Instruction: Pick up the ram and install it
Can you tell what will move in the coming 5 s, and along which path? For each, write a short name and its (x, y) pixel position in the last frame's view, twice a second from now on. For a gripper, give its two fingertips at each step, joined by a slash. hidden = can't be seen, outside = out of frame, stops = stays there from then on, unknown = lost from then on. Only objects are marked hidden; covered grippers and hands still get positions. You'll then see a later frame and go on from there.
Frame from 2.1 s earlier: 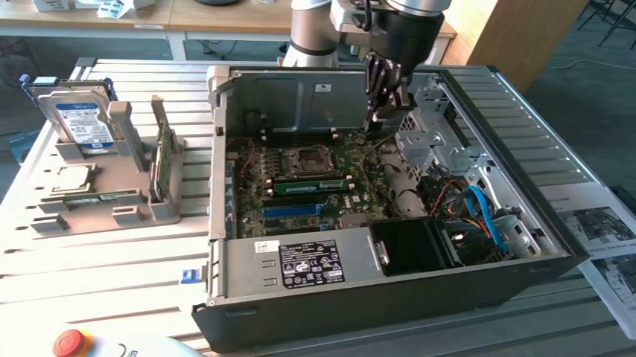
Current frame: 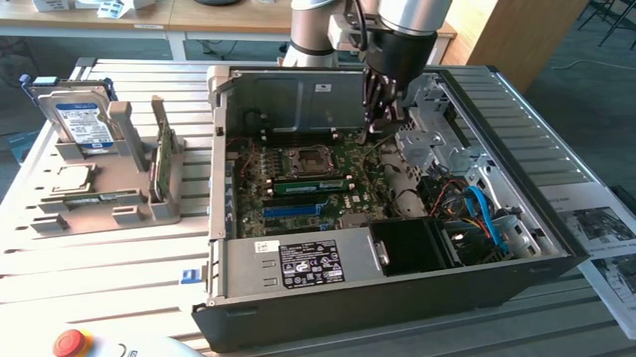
gripper: (367, 142)/(367, 142) (366, 146)/(366, 146) (365, 149)/(365, 149) (361, 162)/(361, 162) (360, 165)/(360, 165) (359, 168)/(359, 168) (358, 170)/(358, 171) (357, 173)/(357, 173) stops

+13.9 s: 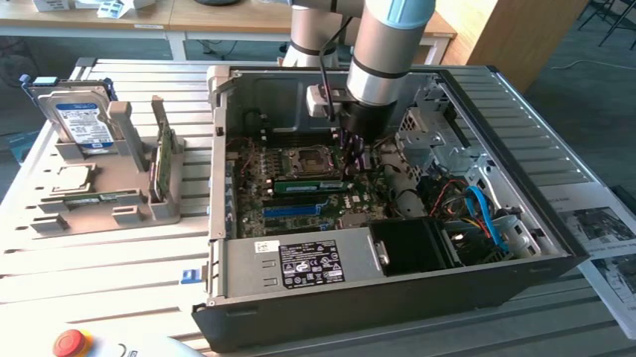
gripper: (345, 180)/(345, 180) (345, 178)/(345, 178) (346, 177)/(346, 177) (346, 175)/(346, 175) (347, 173)/(347, 173) (347, 171)/(347, 171) (347, 171)/(348, 171) (346, 171)/(346, 171) (342, 171)/(342, 171) (335, 171)/(335, 171) (327, 172)/(327, 172)

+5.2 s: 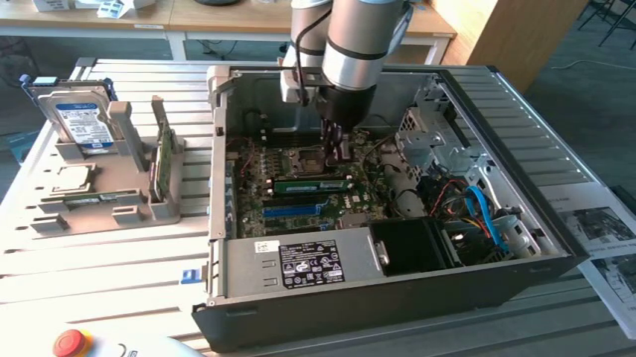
gripper: (324, 172)/(324, 172) (317, 172)/(317, 172) (311, 173)/(311, 173) (306, 173)/(306, 173) (306, 173)/(306, 173) (307, 175)/(307, 175) stops

